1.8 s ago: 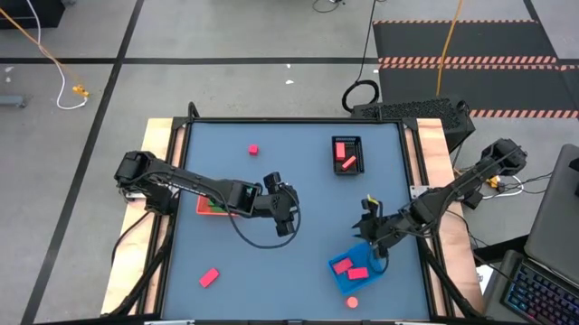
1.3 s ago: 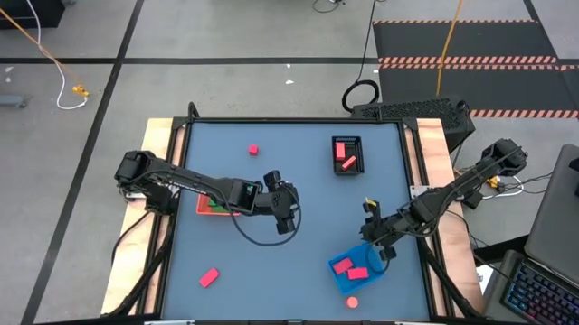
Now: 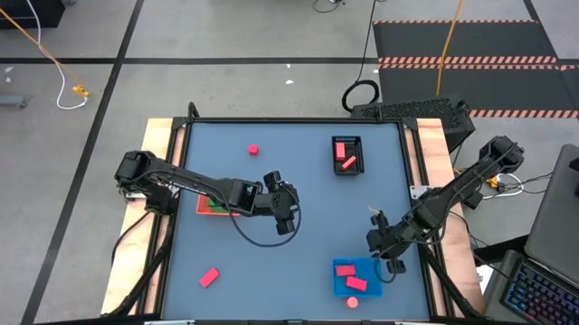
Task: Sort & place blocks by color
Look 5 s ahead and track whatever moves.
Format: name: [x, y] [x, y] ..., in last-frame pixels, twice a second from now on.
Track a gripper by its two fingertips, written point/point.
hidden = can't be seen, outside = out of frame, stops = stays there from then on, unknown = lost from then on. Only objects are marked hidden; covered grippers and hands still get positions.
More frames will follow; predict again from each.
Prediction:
robot's left gripper: [295, 193]/[299, 208] [295, 193]/[299, 208] [295, 193]/[299, 207] [295, 195]/[299, 209] [295, 195]/[299, 210] [292, 197]/[299, 210] [290, 209]/[297, 222] [289, 213]/[296, 226] [290, 217]/[296, 231] [291, 220]/[297, 234] [295, 221]/[300, 235]
robot's right gripper: [371, 257]/[370, 252] [368, 261]/[364, 253] [370, 299]/[360, 286] [362, 306]/[351, 295] [365, 309]/[352, 301] [364, 313]/[351, 309] [359, 314]/[346, 311] [357, 306]/[345, 304] [360, 306]/[347, 302] [358, 306]/[350, 304] [349, 322]/[342, 318]

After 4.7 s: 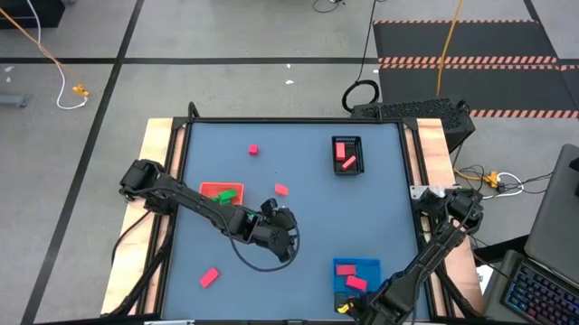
coral cylinder: hidden [338, 267] [331, 177] [342, 138] [350, 141] [351, 147] [349, 154] stops
robot's left gripper: [294, 221]/[299, 235] [295, 218]/[300, 232] [290, 192]/[296, 205] [298, 177]/[302, 191] [314, 166]/[317, 180] [320, 165]/[322, 179] [314, 169]/[316, 182] [285, 176]/[286, 189] [278, 184]/[278, 196] stops
robot's right gripper: [357, 312]/[350, 310] [344, 290]/[338, 284] [333, 182]/[332, 174] [341, 141]/[344, 135] [350, 143]/[354, 138] [350, 146]/[354, 141] stops

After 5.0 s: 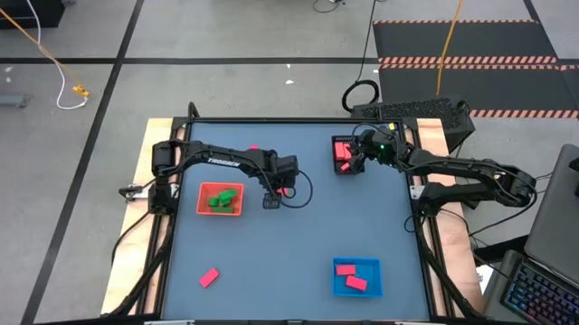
coral rectangular block: [281, 190] [291, 187] [309, 169] [322, 164] [327, 163] [328, 164] [332, 160] [346, 158] [348, 165] stops
robot's left gripper: [278, 184]/[278, 197] [283, 185]/[283, 192] [309, 167]/[310, 174] [324, 165]/[325, 172] [326, 163]/[327, 170] [327, 163]/[328, 171] [320, 153]/[322, 166] [273, 138]/[280, 150] [257, 137]/[265, 146] [245, 140]/[253, 149] [246, 145]/[255, 152]
robot's right gripper: [346, 146]/[355, 137] [346, 145]/[355, 136] [343, 147]/[352, 137] [328, 164]/[330, 151] [327, 170]/[328, 156] [327, 168]/[328, 159] [331, 163]/[332, 156] [344, 160]/[346, 154] [348, 161]/[352, 152] stops

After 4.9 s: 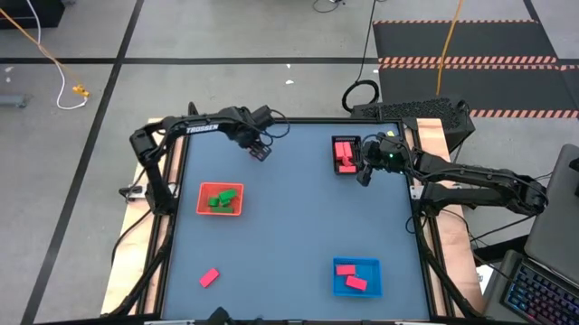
pink-red cube: hidden [255, 147] [257, 148] hidden [298, 168] [308, 175] [322, 168] [308, 201] [293, 209] stops
robot's left gripper: [247, 143]/[255, 150] [250, 143]/[261, 151] [253, 143]/[264, 151] [256, 147]/[261, 153] [280, 154]/[283, 158] [309, 177]/[309, 182] [324, 169]/[324, 174] [326, 172]/[326, 176] [299, 188]/[299, 190] [285, 204]/[284, 217] [284, 203]/[285, 219]
robot's right gripper: [349, 159]/[353, 150] [349, 159]/[353, 150] [349, 159]/[353, 150] [349, 159]/[353, 150] [340, 160]/[343, 150] [338, 177]/[340, 159] [322, 183]/[324, 163] [319, 179]/[322, 160] [319, 175]/[324, 159] [319, 179]/[323, 164] [314, 205]/[314, 190]

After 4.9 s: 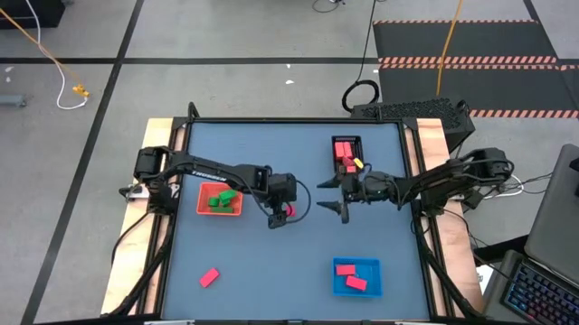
pink-red cube: [290, 210] [290, 210] [290, 210] [290, 210] [292, 206] [291, 204] [291, 204] [294, 203] [294, 205] [303, 208] [320, 226]
robot's left gripper: [284, 201]/[286, 218] [284, 203]/[286, 219] [283, 203]/[285, 216] [285, 207]/[286, 215] [287, 212]/[287, 218] [283, 212]/[283, 218] [285, 212]/[285, 217] [290, 209]/[290, 215] [285, 208]/[286, 213] [288, 205]/[288, 211] [298, 207]/[298, 212]
robot's right gripper: [317, 201]/[317, 186] [303, 213]/[303, 198] [290, 222]/[289, 208] [288, 220]/[288, 206] [287, 219]/[287, 204] [291, 209]/[292, 194] [290, 210]/[291, 195] [288, 211]/[289, 196] [290, 210]/[290, 201] [294, 210]/[294, 203] [332, 248]/[329, 241]

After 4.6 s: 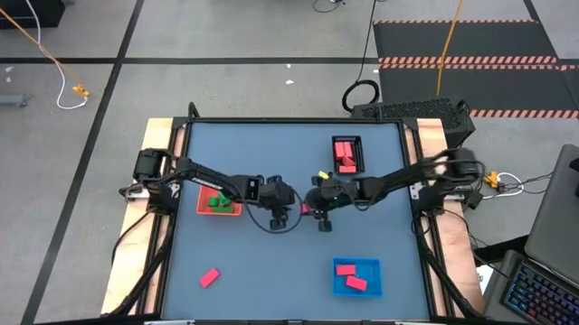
pink-red cube: [306, 209] [324, 230] [342, 252] [356, 265] [363, 265] stops
robot's left gripper: [290, 204]/[290, 210] [300, 208]/[301, 214] [314, 225]/[313, 231] [302, 231]/[301, 238] [267, 251]/[266, 257] [236, 259]/[238, 265] [208, 285]/[212, 290] [200, 287]/[204, 292] [201, 278]/[210, 290] [203, 274]/[213, 286] [208, 274]/[213, 280]
robot's right gripper: [299, 213]/[299, 206] [337, 256]/[335, 249] [349, 271]/[347, 264] [349, 274]/[345, 261] [350, 277]/[344, 265] [335, 249]/[332, 235] [329, 220]/[327, 208] [336, 228]/[334, 216] [343, 234]/[341, 223] [350, 238]/[348, 226] [357, 246]/[355, 234]

